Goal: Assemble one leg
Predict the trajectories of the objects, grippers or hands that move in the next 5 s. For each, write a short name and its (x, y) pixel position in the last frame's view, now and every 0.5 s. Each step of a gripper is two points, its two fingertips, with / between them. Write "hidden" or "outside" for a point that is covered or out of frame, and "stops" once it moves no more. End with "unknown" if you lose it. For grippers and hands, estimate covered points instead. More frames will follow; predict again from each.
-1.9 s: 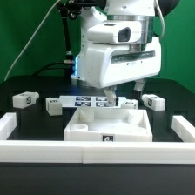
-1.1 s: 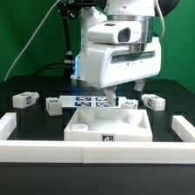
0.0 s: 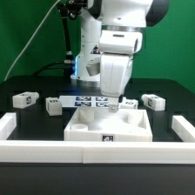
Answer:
white square tabletop: (109, 126) (109, 126) (109, 126) (109, 126) (108, 125) (114, 126) (123, 126) (138, 130) (141, 131) stops
gripper: (112, 111)/(116, 103) (110, 111)/(112, 103) (109, 114)/(111, 106) (107, 120)/(109, 113) (108, 117)/(108, 116) (108, 117)/(108, 116) (112, 118)/(112, 117) (127, 122)/(127, 121) (129, 122)/(129, 121) (131, 126)/(127, 118) (135, 118)/(132, 110)

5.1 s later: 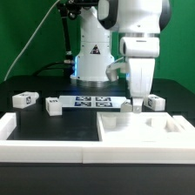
white table leg with tags: (154, 102) (154, 102) (154, 102) (154, 102) (154, 102) (154, 102) (154, 102) (154, 102) (154, 97) (154, 78) (154, 79)
gripper: (137, 110)/(135, 104) (138, 103)/(141, 98) (145, 99)/(164, 96) (150, 98)/(170, 95) (150, 99)/(170, 96) (148, 103)/(167, 99) (146, 107)/(165, 103) (152, 105)/(161, 104) (151, 99)/(160, 97) (152, 81)/(161, 80) (156, 73)/(166, 72)

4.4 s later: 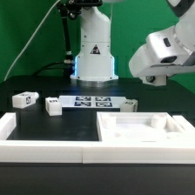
white table leg with tags: (154, 77) (154, 79) (154, 80) (154, 81) (162, 84) (171, 87) (177, 95) (179, 107) (180, 114) (179, 115) (178, 115)
gripper: (152, 80)/(161, 79) (153, 77)/(163, 76) (155, 78)/(165, 77) (151, 75)/(161, 75) (162, 76)/(175, 76) (165, 79)/(178, 79) (173, 88)/(186, 88) (174, 98)/(187, 98) (178, 108)/(190, 107) (171, 109)/(184, 108) (164, 109)/(191, 108)

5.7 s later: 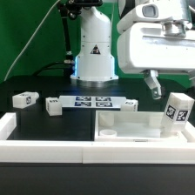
white square tabletop: (137, 130) (137, 130) (137, 130) (137, 130) (140, 130) (143, 131) (144, 132) stops
white table leg with tags: (177, 115) (177, 115) (177, 115) (178, 115) (177, 117) (178, 118) (181, 119) stops
gripper: (163, 98)/(191, 98) (165, 106)/(193, 102) (168, 106)/(193, 101) (175, 104)/(188, 101) (168, 106)/(183, 104) (171, 106)/(188, 106) (175, 106)/(191, 108) (174, 105)/(193, 108) (165, 105)/outside (168, 108)/outside (168, 109)/(193, 106)

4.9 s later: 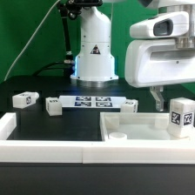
gripper: (166, 110)/outside (174, 108)/(190, 107) (173, 108)/(189, 109) (176, 107)/(188, 110) (169, 106)/outside (166, 109)/outside (168, 111)/outside (174, 111)/(192, 109) (175, 110)/(192, 111) (175, 110)/(190, 112) (177, 109)/(186, 112)

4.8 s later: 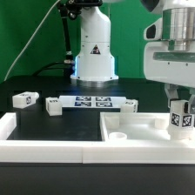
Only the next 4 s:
gripper: (177, 109)/(188, 112) (175, 108)/(191, 114) (170, 107)/outside (170, 108)/outside (174, 109)/outside (177, 109)/(193, 109) (174, 108)/(191, 110) (174, 107)/(187, 110) (175, 107)/(183, 110)

